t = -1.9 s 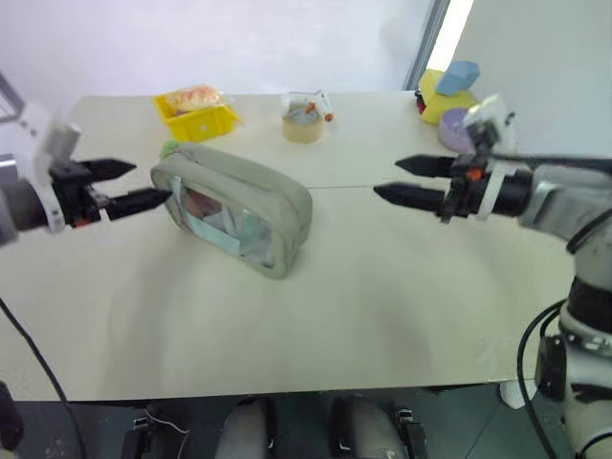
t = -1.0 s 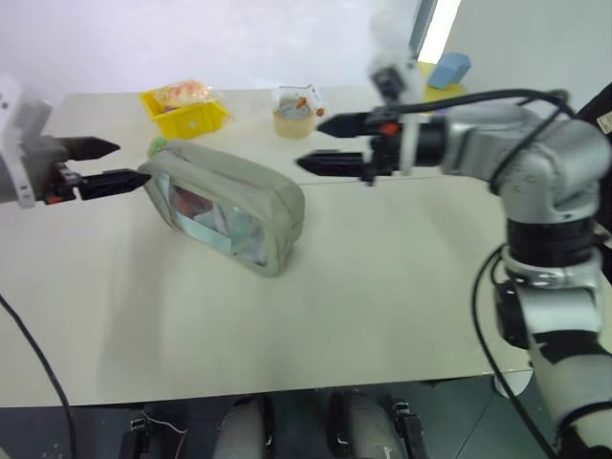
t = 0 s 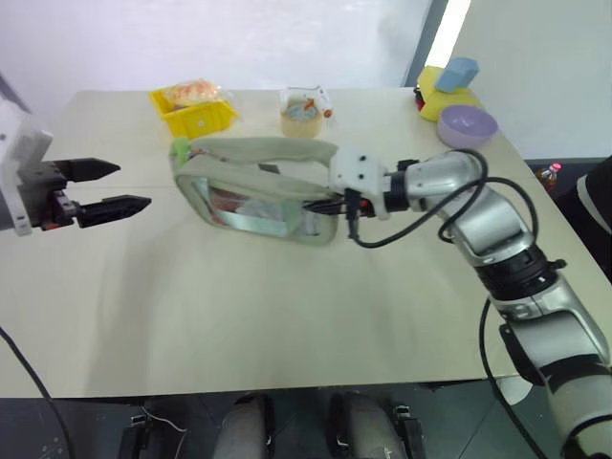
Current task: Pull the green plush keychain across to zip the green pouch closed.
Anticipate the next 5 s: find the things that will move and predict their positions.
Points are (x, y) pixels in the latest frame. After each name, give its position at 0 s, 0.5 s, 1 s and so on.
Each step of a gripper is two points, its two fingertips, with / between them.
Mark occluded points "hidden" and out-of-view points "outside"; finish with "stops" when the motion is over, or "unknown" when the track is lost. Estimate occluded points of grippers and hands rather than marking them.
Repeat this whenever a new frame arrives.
green zippered pouch: (260, 189) (290, 187) (346, 169) (356, 185) (373, 206) (343, 213) (314, 220) (302, 222) stops
green plush keychain: (181, 154) (218, 146) (260, 172) (273, 168) (297, 167) (267, 180) (236, 192) (221, 196) (219, 194) stops
left gripper: (121, 167)/(152, 200) (136, 159)/(164, 193) (128, 167)/(158, 201) (138, 169)/(166, 203) (147, 168)/(174, 202) (147, 166)/(174, 200) (147, 164)/(173, 199) (149, 163)/(175, 198) (153, 163)/(179, 197) (168, 166)/(193, 198) (186, 170)/(210, 200)
right gripper: (308, 198)/(301, 207) (342, 185)/(332, 221) (354, 121)/(346, 163) (388, 146)/(375, 193) (414, 169)/(389, 219) (383, 182)/(363, 218) (351, 195)/(337, 217) (346, 195)/(336, 226) (364, 196)/(361, 234) (365, 204)/(362, 233) (362, 213)/(358, 231)

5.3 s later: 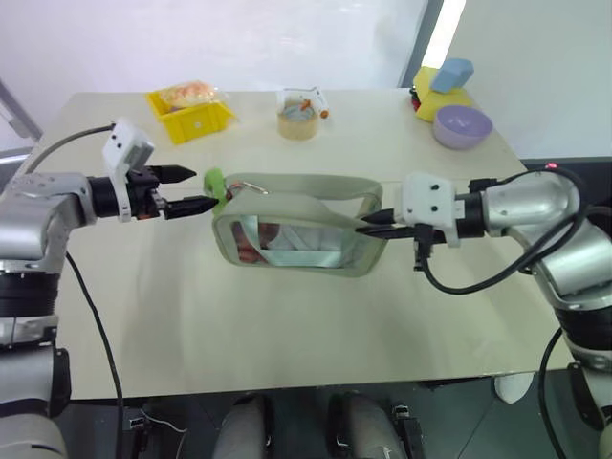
green plush keychain: (215, 189) (199, 186) (210, 178) (254, 172) (269, 183) (265, 195) (266, 214) (272, 235) stops
left gripper: (197, 173)/(220, 201) (205, 180)/(216, 194) (229, 178)/(232, 181) (265, 166)/(273, 182) (257, 159)/(271, 198) (222, 175)/(235, 217) (207, 207)/(219, 235) (217, 212)/(226, 222) (216, 209)/(225, 220) stops
right gripper: (361, 219)/(355, 229) (359, 220)/(353, 231) (358, 220)/(351, 231) (356, 219)/(350, 230) (355, 219)/(348, 230) (353, 219)/(347, 230) (352, 219)/(345, 229) (357, 209)/(352, 224) (364, 176)/(360, 203) (335, 180)/(328, 217) (297, 226)/(288, 258)

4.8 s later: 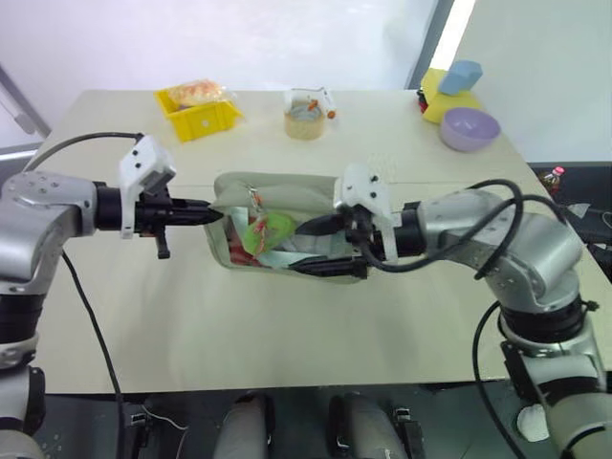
green zippered pouch: (292, 226) (292, 222) (292, 218) (290, 215) (289, 216) (300, 216) (297, 209) (284, 215) (281, 213) (281, 213) (288, 216)
green plush keychain: (268, 232) (271, 230) (265, 226) (258, 224) (257, 229) (309, 208) (306, 203) (248, 229) (234, 229) (234, 229) (278, 165)
right gripper: (295, 230)/(287, 267) (301, 220)/(290, 246) (281, 209)/(265, 235) (274, 209)/(254, 230) (274, 215)/(265, 224) (325, 193)/(317, 204) (322, 189)/(314, 200) (269, 215)/(257, 230) (253, 208)/(237, 231) (245, 217)/(236, 241) (289, 153)/(281, 159)

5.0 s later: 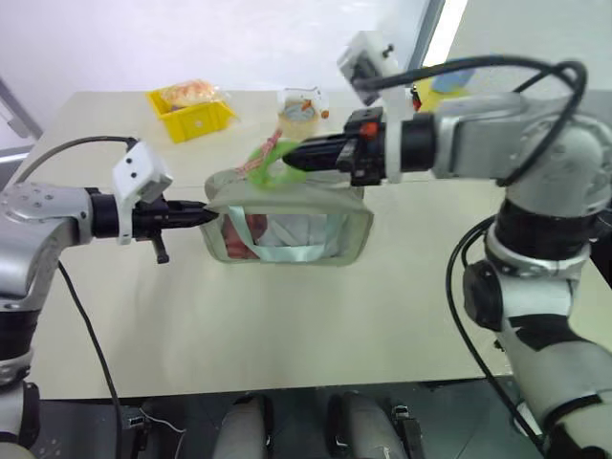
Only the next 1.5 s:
right gripper: (289, 153)/(281, 159) (320, 194)/(314, 201) (348, 238)/(344, 244) (361, 253)/(358, 259)

